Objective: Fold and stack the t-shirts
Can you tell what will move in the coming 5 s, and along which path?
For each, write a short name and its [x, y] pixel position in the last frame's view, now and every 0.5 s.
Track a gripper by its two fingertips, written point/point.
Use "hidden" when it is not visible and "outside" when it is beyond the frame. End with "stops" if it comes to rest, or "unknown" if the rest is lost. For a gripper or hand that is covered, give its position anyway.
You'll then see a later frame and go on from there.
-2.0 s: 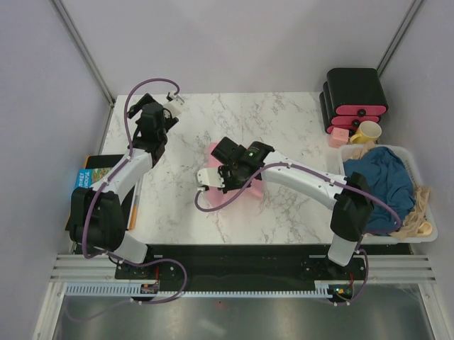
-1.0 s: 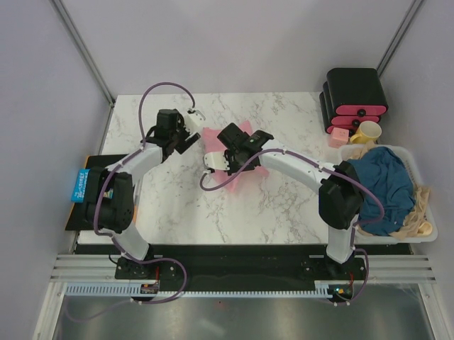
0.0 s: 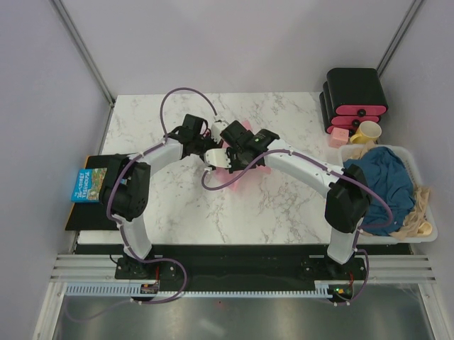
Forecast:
pink t-shirt: [237, 154] [237, 152] [236, 152] [232, 151] [229, 151] [228, 150] [228, 149] [228, 152] stops
robot's left gripper: [223, 162]/[223, 162] [211, 166]/[211, 166] [213, 168]/[213, 168] [222, 176]/[222, 176] [199, 159]/[199, 159] [198, 150]/[201, 152] [204, 158]/[204, 158] [202, 171]/[202, 171] [199, 169]/[199, 169] [196, 169]/[196, 169] [195, 169]/[195, 169]
robot's right gripper: [245, 162]/[245, 162] [245, 159]/[244, 159] [245, 159]/[244, 159] [242, 150]/[242, 150] [228, 147]/[228, 147] [226, 142]/[226, 142] [230, 143]/[230, 143] [233, 151]/[233, 151] [232, 151]/[232, 151] [228, 153]/[228, 153] [228, 154]/[228, 154]

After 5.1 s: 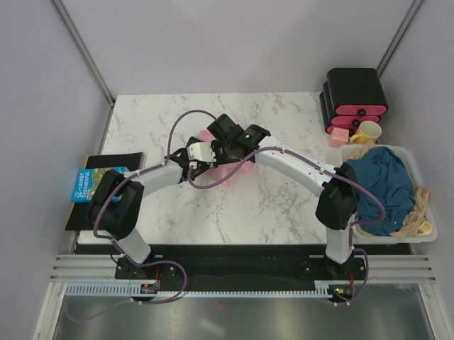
pink t-shirt: [228, 154] [230, 153] [231, 152] [231, 155] [231, 157] [229, 151] [225, 145] [234, 150] [246, 175] [249, 184] [243, 170]
robot's left gripper: [194, 168]/[194, 168] [193, 167]/[193, 167] [172, 141]/[175, 144] [155, 142]/[160, 145] [154, 142]/[160, 145] [154, 146]/[159, 148] [158, 146]/[164, 149] [162, 143]/[167, 145] [160, 139]/[165, 141] [159, 137]/[164, 139] [158, 142]/[164, 144]
robot's right gripper: [227, 154]/[227, 153] [230, 144]/[230, 144] [240, 144]/[240, 144] [236, 157]/[236, 157] [235, 166]/[235, 166] [233, 150]/[233, 150] [232, 139]/[232, 139] [242, 146]/[242, 146] [259, 197]/[259, 197] [259, 194]/[259, 194] [244, 166]/[244, 166]

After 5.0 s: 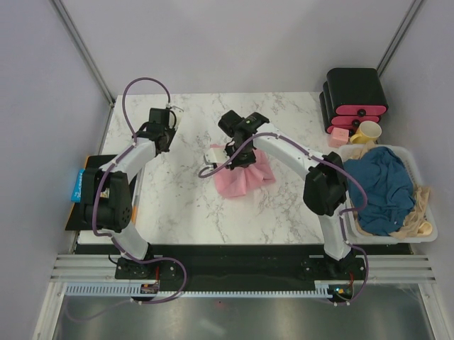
pink t-shirt: [243, 170] [242, 167] [249, 174] [255, 180] [258, 183] [254, 179] [252, 172] stops
robot's left gripper: [158, 142]/[164, 144] [158, 143]/[164, 145] [159, 144]/[164, 146] [159, 139]/[164, 142] [158, 137]/[164, 139] [159, 140]/[164, 142] [160, 144]/[165, 146] [161, 147]/[167, 150] [187, 152]/[196, 158] [239, 158]/[244, 168] [236, 160]/[243, 169]
robot's right gripper: [244, 166]/[244, 166] [242, 158]/[242, 158] [241, 148]/[241, 148] [271, 186]/[271, 186] [274, 200]/[274, 200] [258, 167]/[258, 167] [246, 163]/[242, 149] [246, 135]/[248, 116] [283, 129]/[289, 121] [279, 159]/[279, 158] [279, 158]/[282, 155]

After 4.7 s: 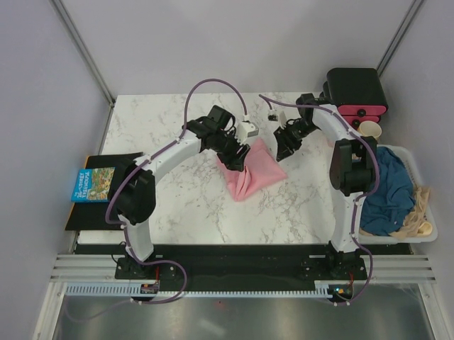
pink t-shirt: [251, 170] [251, 170] [251, 170] [251, 169] [251, 168] [246, 169] [242, 167] stops
robot's left gripper: [237, 161]/[243, 170] [237, 159]/[244, 168] [240, 161]/[245, 169] [241, 167]/[241, 167] [232, 162]/[232, 162] [212, 165]/[214, 167] [207, 146]/[215, 155] [206, 148]/[214, 158] [204, 150]/[212, 160] [198, 139]/[213, 152] [216, 150]/[225, 159]
robot's right gripper: [277, 160]/[280, 156] [279, 158]/[281, 155] [278, 158]/[281, 154] [278, 156]/[280, 154] [278, 159]/[280, 156] [275, 159]/[278, 156] [267, 160]/[270, 158] [260, 151]/[263, 149] [259, 154]/[263, 153] stops

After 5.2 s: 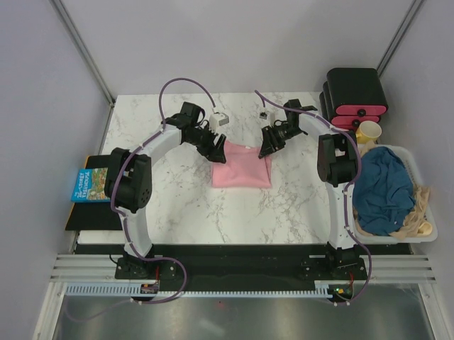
pink t-shirt: [241, 165] [241, 165] [241, 165] [241, 165] [241, 165] [242, 162] [244, 160] [247, 158] [248, 156] stops
robot's left gripper: [217, 154]/[226, 162] [213, 152]/[222, 160] [212, 151]/[222, 159] [215, 155]/[218, 158] [217, 157]/[217, 157] [220, 147]/[220, 147] [224, 141]/[224, 141] [228, 138]/[228, 138] [230, 135]/[230, 135] stops
robot's right gripper: [259, 157]/[262, 155] [259, 157]/[262, 155] [259, 157]/[262, 155] [260, 157]/[261, 156] [261, 154]/[261, 154] [265, 147]/[265, 147] [271, 154]/[271, 154] [276, 145]/[276, 145] stops

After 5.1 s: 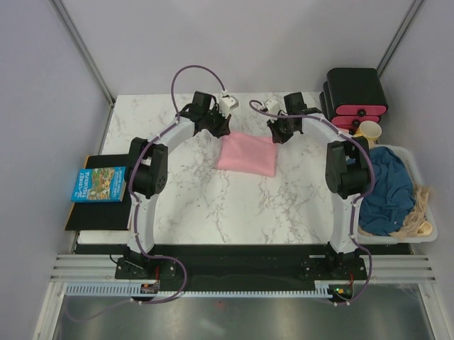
pink t-shirt: [248, 154] [246, 153] [245, 153] [244, 152] [244, 152] [244, 152] [244, 152] [243, 148] [242, 143] [240, 137] [240, 136]
robot's left gripper: [230, 133]/[230, 133] [224, 129]/[230, 135] [213, 130]/[224, 139] [204, 113]/[219, 124] [174, 100]/[193, 113] [142, 115]/[163, 127] [134, 117]/[155, 129] [115, 118]/[138, 129] [107, 122]/[132, 133] [108, 124]/[133, 135] [113, 125]/[136, 136]
robot's right gripper: [274, 141]/[274, 141] [266, 147]/[272, 140] [268, 148]/[277, 139] [270, 141]/[280, 131] [280, 141]/[281, 138] [261, 178]/[259, 161] [246, 182]/[244, 165] [243, 174]/[243, 171] [235, 159]/[235, 158] [217, 150]/[217, 150] [225, 161]/[223, 143]

